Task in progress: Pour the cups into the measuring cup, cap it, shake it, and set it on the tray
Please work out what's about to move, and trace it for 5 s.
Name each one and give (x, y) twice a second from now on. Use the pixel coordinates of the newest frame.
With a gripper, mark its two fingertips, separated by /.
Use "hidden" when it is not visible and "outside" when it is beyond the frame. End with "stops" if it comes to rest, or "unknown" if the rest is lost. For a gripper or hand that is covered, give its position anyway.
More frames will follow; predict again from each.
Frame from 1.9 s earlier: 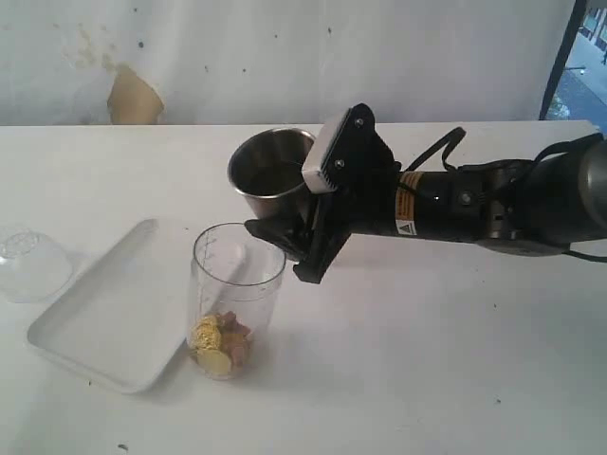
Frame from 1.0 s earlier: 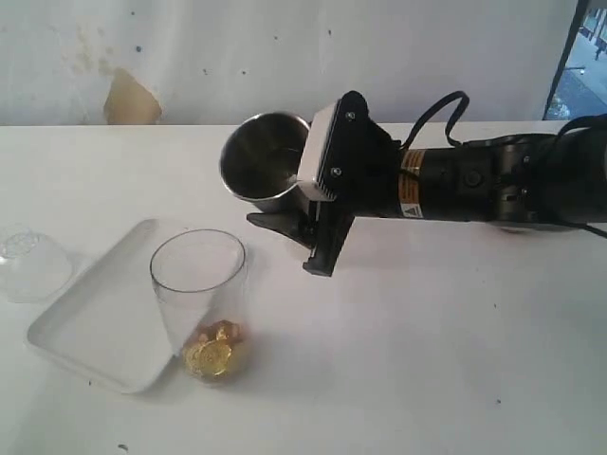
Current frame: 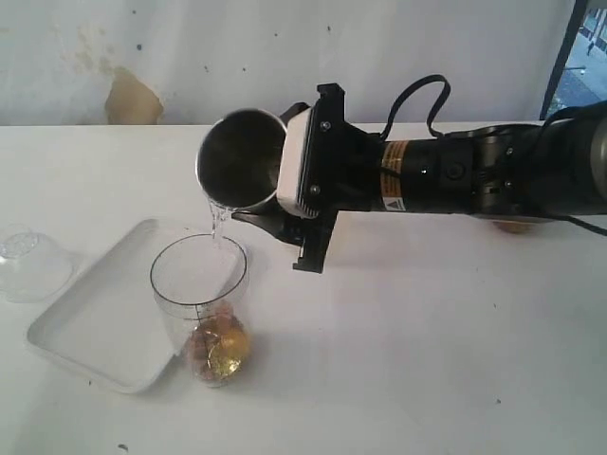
steel cup: (251, 163) (241, 164) (239, 171) (236, 175) (234, 179) (232, 182) (232, 182) (232, 180) (231, 177) (231, 174) (231, 159)
robot's right gripper: (237, 212)/(248, 139) (230, 210)/(238, 137) (232, 218)/(236, 144) (239, 222)/(239, 150) (235, 224)/(231, 152) (236, 223)/(229, 151) (237, 221)/(227, 149) (242, 217)/(230, 146) (243, 212)/(227, 142) (244, 207)/(228, 138) (238, 202)/(235, 130)

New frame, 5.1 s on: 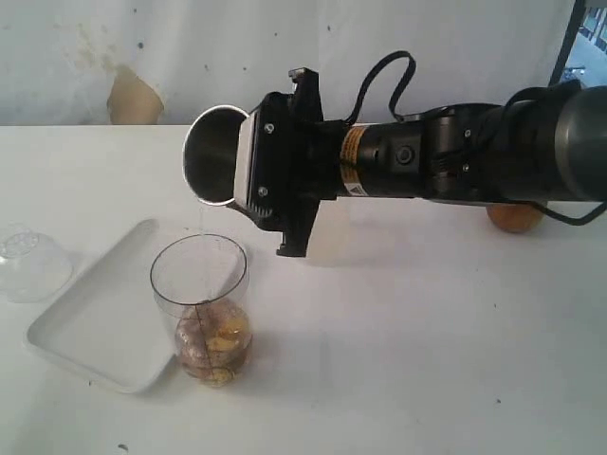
steel cup: (230, 156) (226, 124) (321, 52) (459, 47) (442, 143) (439, 167) (435, 191) stops
robot's right gripper: (233, 201)/(240, 129) (203, 167)/(242, 112) (281, 54)/(334, 19) (413, 47)/(468, 26) (403, 145)/(447, 131) (402, 185)/(443, 168) (400, 195)/(441, 177) (400, 195)/(441, 177) (391, 165)/(449, 136) (387, 123)/(446, 90) outside

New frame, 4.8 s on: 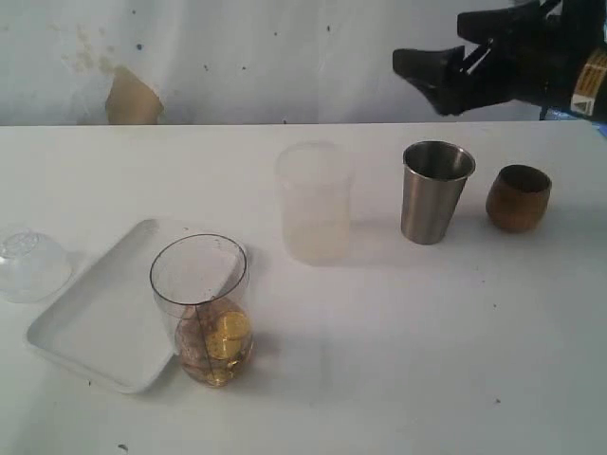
robot's right gripper: (395, 60)/(453, 26) outside outside outside outside outside outside outside stops

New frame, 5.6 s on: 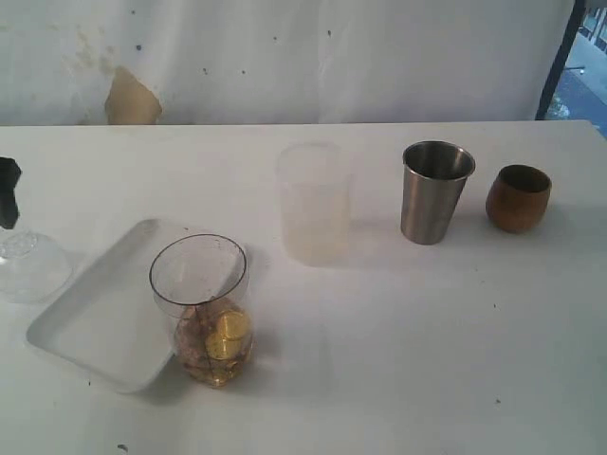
clear domed lid: (30, 265) (30, 265) (31, 263) (32, 261) (32, 261) (34, 259) (38, 206) (107, 164) (169, 180) (155, 233) (153, 258)
robot's left gripper: outside/(10, 218) outside/(40, 244) outside/(42, 248) outside/(42, 234) outside/(37, 233) outside/(32, 231) outside/(14, 175) (59, 98)/(98, 111) (131, 100)/(170, 116) (103, 178)/(143, 195) (105, 212)/(139, 234)

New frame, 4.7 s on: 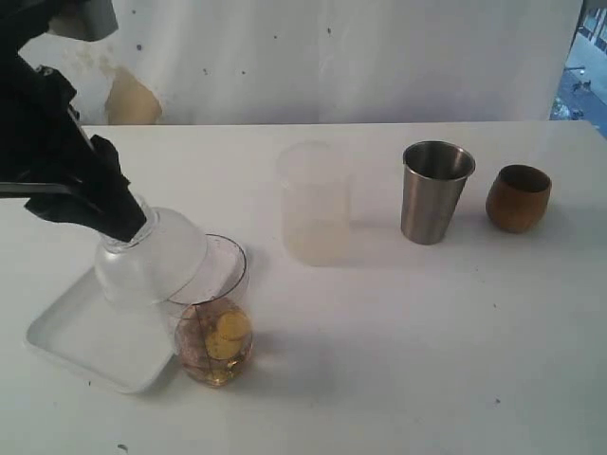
clear domed lid: (150, 254) (132, 222) (80, 132) (103, 226) (123, 302) (128, 302) (133, 302) (139, 247) (145, 178) (198, 223) (174, 224)
robot's left gripper: (102, 207)/(138, 228) (118, 209)/(151, 233) (30, 78)/(73, 108) (64, 230)/(101, 248) (95, 261)/(129, 273) (91, 264)/(142, 282) (108, 275)/(146, 286) (100, 241)/(139, 254) (89, 120)/(132, 135) (163, 186)/(202, 212) (138, 187)/(179, 215)

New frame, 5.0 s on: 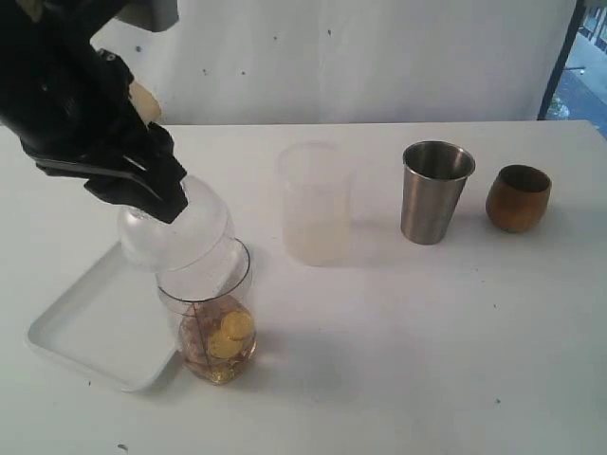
clear domed lid: (174, 224) (190, 250) (192, 256) (193, 255) (202, 250) stops
robot's left gripper: (138, 187)/(179, 215) (155, 210)/(194, 236) (158, 218)/(195, 245) (161, 213)/(198, 242) (172, 211)/(207, 240) (170, 215)/(204, 245) (178, 218)/(211, 247) (176, 215)/(211, 246) (176, 194)/(211, 226) (177, 117)/(179, 119) (157, 178)/(158, 178)

